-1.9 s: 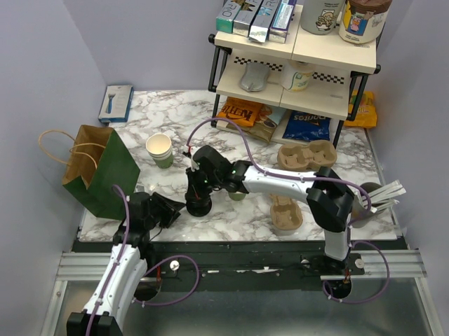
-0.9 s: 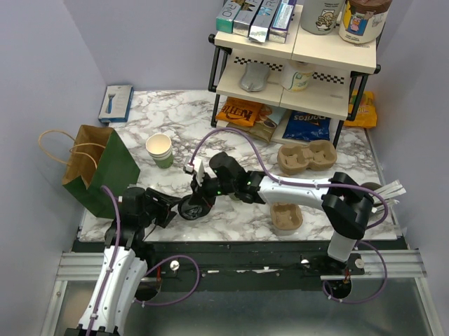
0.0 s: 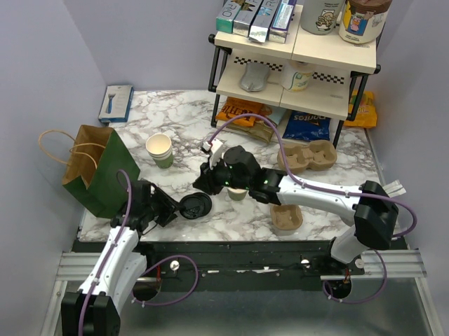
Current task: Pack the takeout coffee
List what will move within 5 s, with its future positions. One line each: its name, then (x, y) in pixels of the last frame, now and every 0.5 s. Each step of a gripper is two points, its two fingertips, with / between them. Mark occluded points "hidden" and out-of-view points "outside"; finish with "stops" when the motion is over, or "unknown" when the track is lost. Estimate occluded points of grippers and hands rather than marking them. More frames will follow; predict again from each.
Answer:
black coffee lid: (196, 205) (195, 202) (185, 194) (172, 196) (167, 200) (167, 198) (167, 197) (168, 197) stops
robot's left gripper: (177, 214)/(183, 205) (184, 206)/(184, 206) (176, 198)/(176, 198) (161, 203)/(161, 203) (159, 206)/(159, 206) (159, 204)/(159, 204) stops
robot's right gripper: (193, 185)/(196, 182) (198, 186)/(200, 183) (199, 191)/(201, 186) (196, 209)/(197, 204) (194, 213)/(195, 208) (196, 207)/(197, 202) (194, 200)/(196, 195) (197, 200)/(199, 195) (198, 201)/(200, 197) (196, 199)/(198, 196) (199, 200)/(199, 200)

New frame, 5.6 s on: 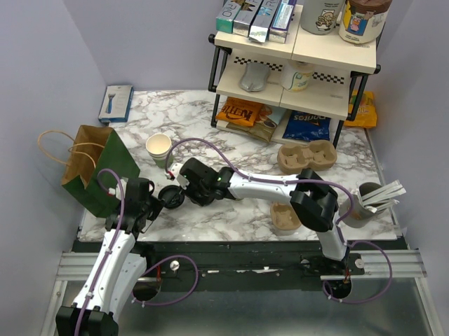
black coffee lid: (171, 197) (172, 197) (173, 197) (178, 200) (182, 202) (184, 203) (177, 201) (168, 197) (162, 198) stops
robot's left gripper: (163, 203)/(163, 203) (163, 203)/(163, 203) (165, 202)/(165, 202) (170, 204)/(170, 204) (174, 206)/(174, 206) (176, 209)/(176, 209) (168, 205)/(168, 205) (158, 202)/(158, 202) (151, 205)/(151, 205) stops
robot's right gripper: (193, 202)/(194, 200) (195, 204)/(196, 203) (194, 205)/(194, 205) (196, 193)/(196, 193) (196, 196)/(196, 196) (191, 192)/(191, 192) (192, 187)/(192, 187) (194, 186)/(194, 186) (186, 190)/(190, 187) (185, 189)/(191, 186) (187, 191)/(193, 189)

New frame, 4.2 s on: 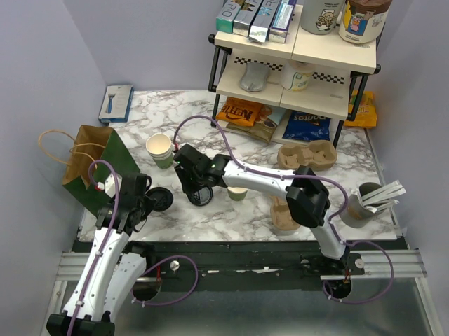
robot's right gripper: (185, 190)/(190, 187) (184, 188)/(190, 186) (186, 193)/(192, 191) (187, 193)/(192, 191) (189, 194)/(192, 193) (192, 194)/(192, 194) (193, 189)/(193, 189) (194, 194)/(194, 194) (190, 194)/(190, 194) (189, 199)/(189, 199) (188, 186)/(197, 176)

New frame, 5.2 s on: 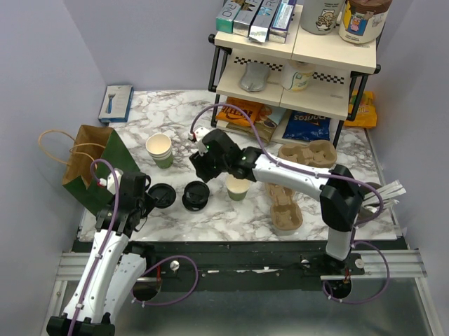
black coffee lid: (162, 195) (163, 195) (164, 195) (164, 195) (176, 195) (187, 195) (194, 196) (194, 200) stops
black coffee lid: (196, 192) (196, 192) (196, 192) (198, 194) (211, 178) (223, 162) (230, 155) (231, 156) (231, 155) (232, 156) (235, 163)
robot's left gripper: (152, 201)/(152, 201) (154, 200)/(154, 200) (154, 200)/(154, 200) (154, 200)/(154, 200) (171, 198)/(171, 198) (181, 195)/(181, 195) (183, 195)/(183, 195) (183, 201)/(185, 200) (180, 203)/(187, 200) (176, 193)/(190, 186) (188, 181)/(207, 176)
robot's right gripper: (197, 176)/(206, 166) (201, 187)/(208, 179) (204, 189)/(209, 184) (205, 187)/(205, 187) (224, 138)/(224, 138) (241, 150)/(241, 150) (242, 149)/(242, 149) (243, 150)/(243, 150) (243, 150)/(243, 150) (243, 150)/(243, 150) (248, 157)/(248, 157)

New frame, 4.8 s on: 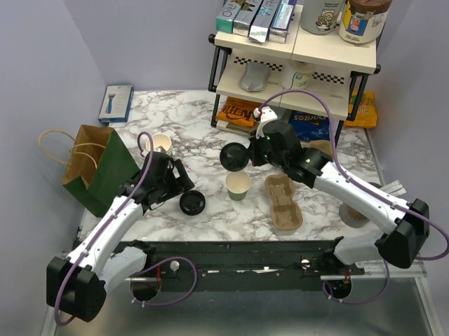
black coffee lid: (234, 157) (236, 170) (236, 178) (233, 174) (230, 169) (231, 168) (233, 172) (233, 174) (237, 175) (241, 175) (243, 178)
robot's left gripper: (173, 194)/(192, 185) (212, 167)/(228, 169) (228, 170)/(232, 171) (225, 169)/(226, 169) (216, 163)/(216, 163) (220, 170)/(221, 169) (214, 179)/(229, 162) (186, 151)/(204, 141) (211, 173)/(226, 168) (220, 180)/(234, 174) (220, 185)/(236, 179)
robot's right gripper: (247, 151)/(247, 151) (249, 166)/(249, 166) (246, 171)/(246, 171) (238, 169)/(247, 162) (245, 184)/(246, 161) (238, 184)/(235, 167) (237, 177)/(236, 174) (241, 176)/(242, 174) (245, 173)/(245, 173) stops

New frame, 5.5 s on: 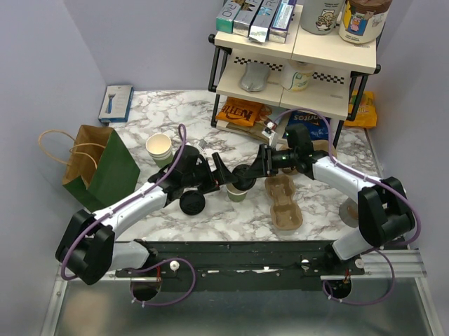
black coffee lid: (243, 177) (245, 177) (248, 178) (243, 178) (242, 178) (236, 182) (234, 186) (234, 185) (233, 183) (233, 180) (232, 178)
robot's left gripper: (221, 187)/(237, 179) (225, 185)/(240, 176) (220, 187)/(236, 177) (219, 185)/(235, 176) (220, 187)/(236, 177) (221, 187)/(237, 177) (221, 188)/(235, 179) (222, 188)/(231, 183) (223, 188)/(228, 184) stops
robot's right gripper: (245, 175)/(248, 176) (246, 177)/(250, 178) (246, 178)/(251, 178) (246, 176)/(251, 176) (246, 176)/(251, 177) (240, 180)/(245, 180) (238, 186)/(244, 184) (239, 184)/(245, 183) (240, 183)/(244, 182) (240, 178)/(243, 177) (237, 173)/(241, 171)

